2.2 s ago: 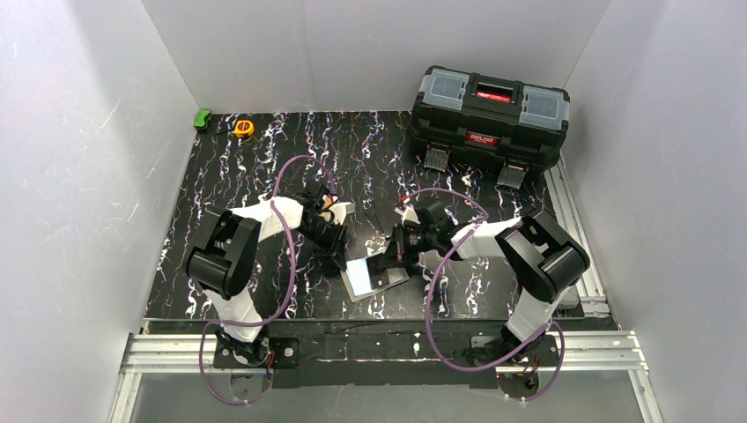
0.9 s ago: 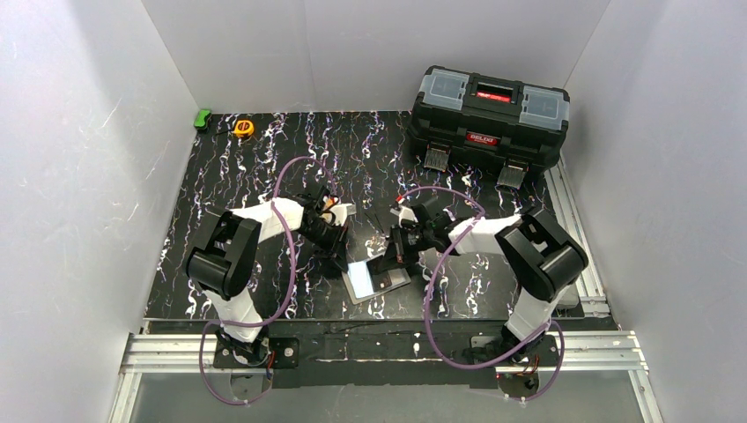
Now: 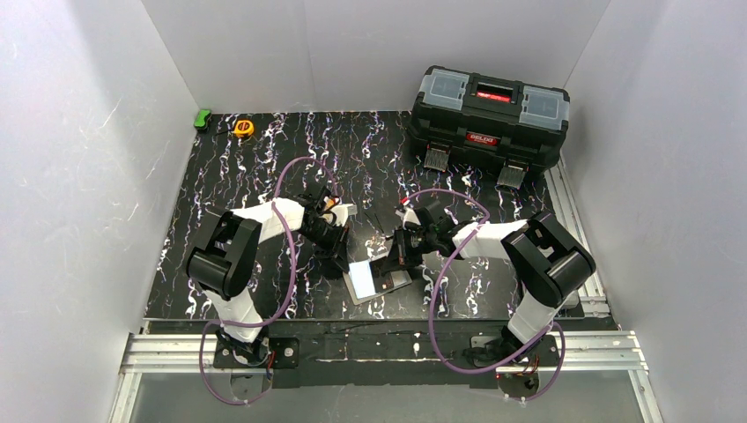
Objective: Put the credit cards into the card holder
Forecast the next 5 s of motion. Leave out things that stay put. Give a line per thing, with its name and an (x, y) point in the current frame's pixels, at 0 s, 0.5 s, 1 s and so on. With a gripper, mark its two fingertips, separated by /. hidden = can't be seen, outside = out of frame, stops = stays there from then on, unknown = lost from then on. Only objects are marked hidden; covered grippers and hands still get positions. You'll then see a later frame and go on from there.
robot's right gripper: (383, 270)/(383, 270) (381, 271)/(381, 271) (377, 273)/(377, 273) (383, 275)/(383, 275) (380, 276)/(380, 276) (379, 271)/(379, 271) (378, 270)/(378, 270) (366, 268)/(378, 270) (366, 273)/(384, 271) (378, 279)/(399, 275) (380, 284)/(400, 279)

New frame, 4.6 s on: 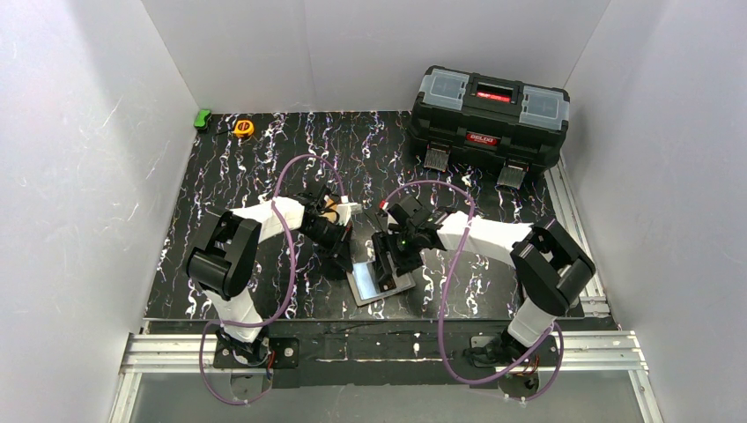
robot's right gripper: (377, 278)/(397, 274) (381, 283)/(401, 279) (379, 283)/(398, 278) (376, 283)/(392, 278) (370, 280)/(384, 276) (373, 272)/(388, 268) (371, 273)/(387, 269) (365, 272)/(380, 269) (371, 273)/(386, 271) (368, 272)/(382, 271) (365, 272)/(378, 271)

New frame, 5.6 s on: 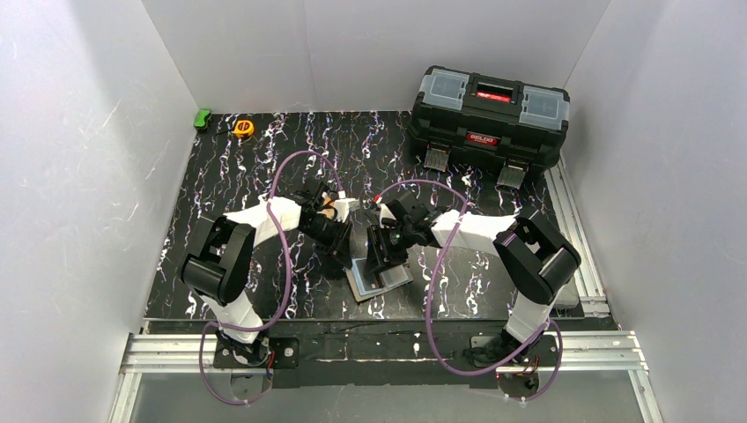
robot's left gripper: (350, 266)/(352, 267) (342, 265)/(344, 266) (340, 263)/(342, 264) (341, 267)/(342, 268) (342, 266)/(343, 267) (345, 247)/(346, 248) (346, 272)/(348, 274) (350, 276)/(352, 277) (352, 268)/(352, 268) (349, 267)/(350, 267) (367, 237)/(371, 240)
robot's right gripper: (364, 272)/(376, 271) (366, 274)/(378, 273) (366, 273)/(378, 271) (361, 275)/(374, 273) (356, 275)/(369, 273) (389, 256)/(407, 253) (400, 260)/(417, 258) (394, 259)/(409, 259) (399, 263)/(402, 263) (402, 261)/(404, 261) (386, 261)/(388, 261)

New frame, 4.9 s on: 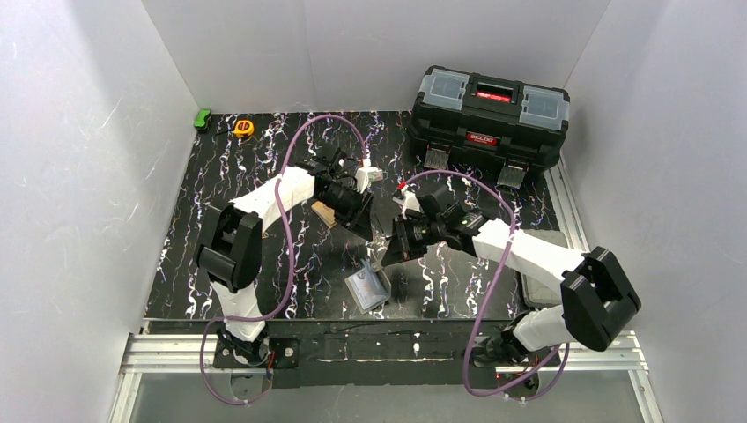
robot's left gripper: (369, 237)/(372, 240) (364, 258)/(366, 259) (357, 258)/(359, 259) (341, 236)/(343, 237) (333, 236)/(335, 236) (331, 241)/(333, 242) (331, 243)/(333, 243) (331, 244)/(333, 244) (331, 245)/(333, 245) (331, 247)/(333, 247) (327, 258)/(329, 259)
robot's right gripper: (382, 262)/(384, 262) (371, 268)/(376, 268) (360, 278)/(363, 277) (370, 275)/(385, 266) (381, 290)/(394, 280) (379, 273)/(390, 266) (375, 263)/(389, 255) (370, 261)/(386, 250) (358, 254)/(371, 244) (364, 249)/(366, 247) (374, 243)/(374, 243)

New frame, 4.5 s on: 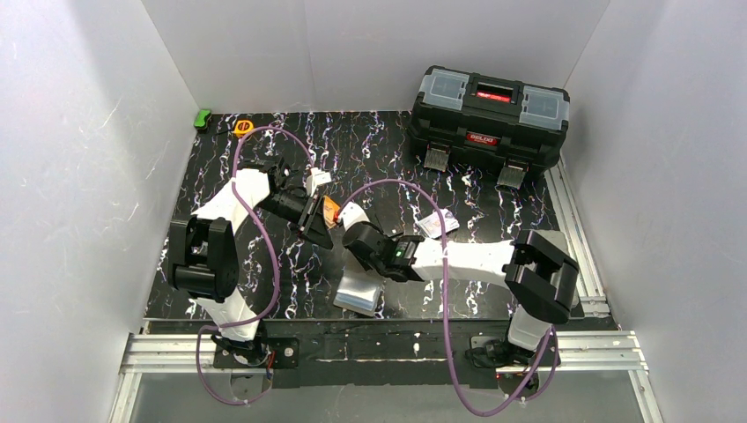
grey card holder: (360, 289) (367, 279) (362, 259) (350, 233) (349, 223) (357, 229) (355, 248) (361, 273) (367, 297) (370, 294) (374, 292)
robot's left gripper: (331, 247)/(333, 247) (328, 256)/(330, 257) (324, 237)/(326, 240) (329, 238)/(331, 241) (349, 244)/(350, 248) (350, 229)/(351, 233) (350, 220)/(353, 223) (352, 253)/(354, 256) (344, 263)/(345, 268) (342, 299)/(338, 309) (347, 307)/(339, 320)
robot's right gripper: (361, 251)/(366, 247) (372, 245)/(372, 245) (363, 221)/(363, 221) (344, 196)/(345, 196) (344, 188)/(345, 188) (347, 207)/(348, 207) (355, 233)/(355, 233) (368, 260)/(368, 260) (378, 284)/(378, 284) (373, 280)/(373, 280) (376, 257)/(376, 257)

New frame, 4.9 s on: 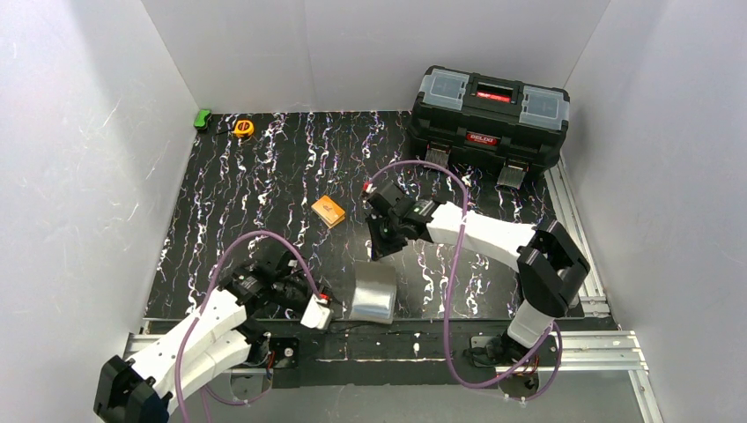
grey card holder: (373, 292) (378, 292) (382, 292) (382, 290) (379, 288) (373, 288) (375, 300) (383, 306) (383, 304) (386, 306) (381, 300)
robot's left gripper: (342, 307)/(337, 318) (356, 305)/(348, 319) (368, 293)/(362, 306) (372, 293)/(366, 303) (372, 287)/(371, 290) (379, 246)/(379, 246) (362, 282)/(362, 283) (361, 302)/(358, 308) (375, 300)/(360, 325) (379, 305)/(369, 322) (380, 309)/(375, 318)
robot's right gripper: (374, 257)/(374, 257) (379, 270)/(380, 270) (382, 286)/(382, 286) (381, 283)/(381, 283) (381, 278)/(381, 278) (377, 264)/(378, 264) (372, 283)/(372, 283) (380, 292)/(381, 292) (380, 299)/(380, 299) (382, 304)/(382, 304) (384, 307)/(384, 307)

